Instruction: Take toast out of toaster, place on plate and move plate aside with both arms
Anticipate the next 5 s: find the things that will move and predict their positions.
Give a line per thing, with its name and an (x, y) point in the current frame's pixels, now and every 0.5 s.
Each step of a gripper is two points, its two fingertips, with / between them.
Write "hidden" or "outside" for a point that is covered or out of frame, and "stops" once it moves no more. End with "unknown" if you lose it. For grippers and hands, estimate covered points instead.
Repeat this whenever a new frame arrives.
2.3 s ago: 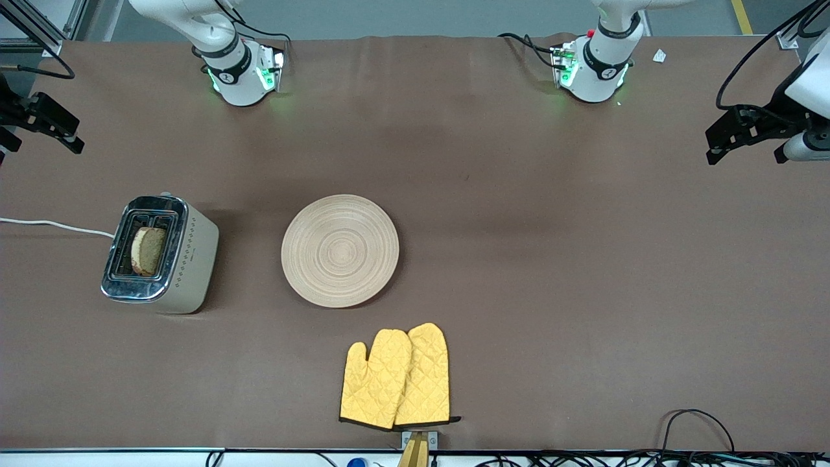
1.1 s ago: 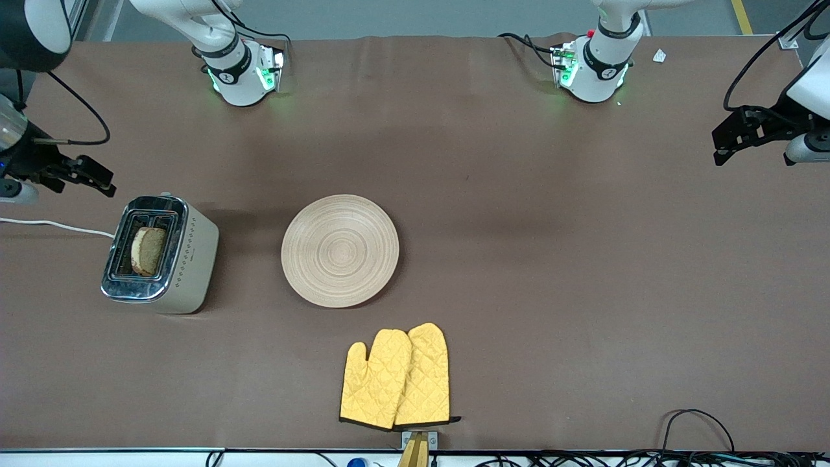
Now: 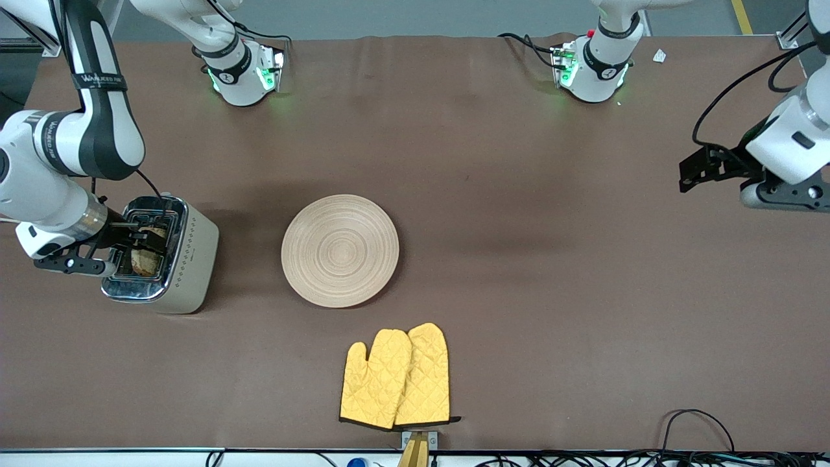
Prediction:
slice of toast: (150, 252) (150, 252) (150, 252) (150, 251) (211, 253) (283, 269) (319, 266) (336, 262) (324, 262) (315, 262) (315, 262)
robot's left gripper: (683, 187)/(739, 191) (650, 220)/(700, 226) (638, 230)/(685, 236) (627, 249)/(670, 255) (620, 251)/(663, 258) (620, 251)/(663, 258) (620, 251)/(663, 258) (619, 251)/(663, 258) (601, 249)/(641, 257) (564, 257)/(601, 265) (534, 253)/(564, 257)
robot's right gripper: (124, 248)/(161, 252) (129, 242)/(152, 246) (136, 240)/(151, 242) (141, 240)/(145, 240) (181, 238)/(184, 238) (266, 253)/(269, 254) (321, 250)/(323, 250) (320, 249)/(322, 249) (306, 250)/(308, 250) (292, 251)/(299, 251) (277, 250)/(299, 250)

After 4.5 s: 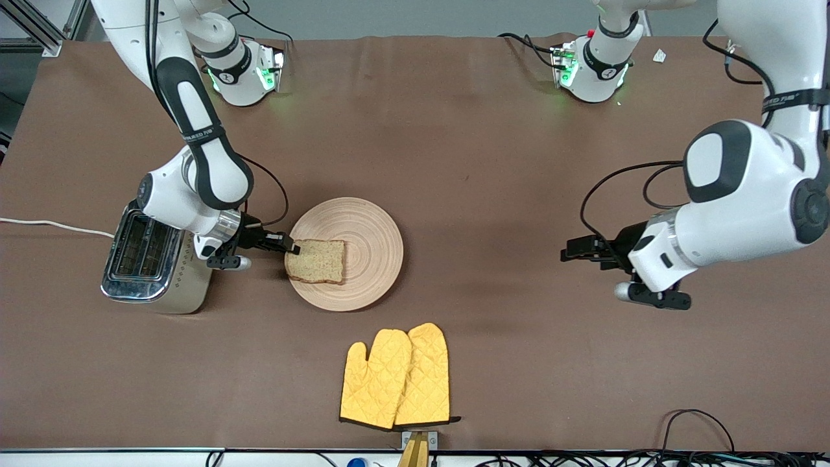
slice of toast: (315, 262) (315, 262) (315, 262) (315, 262) (315, 262) (315, 262) (315, 262) (314, 263) (327, 281) (398, 293) (508, 294)
round wooden plate: (344, 254) (344, 254) (344, 254) (344, 254) (344, 254) (344, 254) (344, 254) (343, 255) (357, 272) (428, 285) (537, 287)
robot's left gripper: (563, 257)/(599, 265) (533, 253)/(563, 257) (502, 242)/(526, 242) (459, 246)/(483, 246) (431, 246)/(451, 251) (401, 244)/(420, 250) (386, 252)/(401, 257) (388, 255)/(391, 256) (399, 269)/(402, 270) (462, 293)/(463, 293) (593, 292)/(593, 293)
robot's right gripper: (292, 251)/(299, 251) (276, 250)/(299, 250) (242, 255)/(268, 253) (204, 239)/(229, 233) (131, 195)/(166, 193) (9, 127)/(69, 129) (18, 166)/(76, 170) (15, 178)/(74, 182) (24, 184)/(78, 188) (2, 166)/(60, 171) (2, 181)/(60, 185)

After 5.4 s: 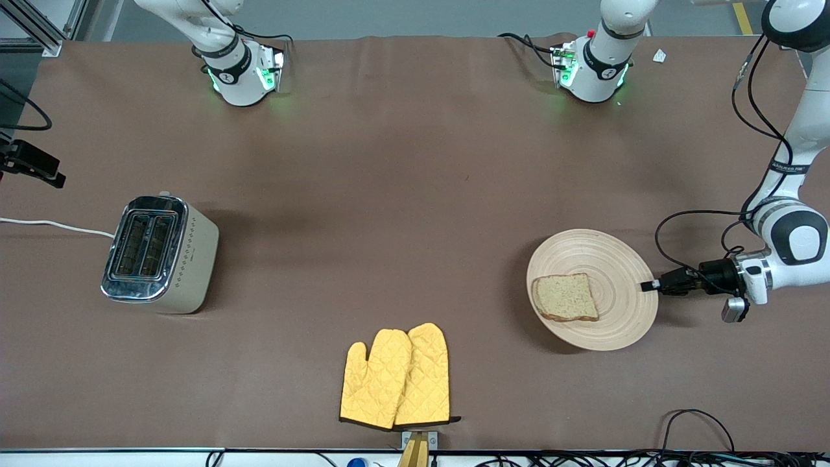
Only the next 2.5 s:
slice of toast: (565, 297) (592, 298) (600, 302) stops
round wooden plate: (593, 289) (616, 289) stops
robot's left gripper: (643, 289)/(643, 290) (668, 286)/(668, 287) (671, 282)/(673, 285) (681, 282)/(691, 290) (663, 237)/(691, 241) (661, 207)/(711, 212)
robot's right gripper: (3, 179)/(61, 183) (7, 180)/(64, 183) (25, 184)/(78, 185) stops

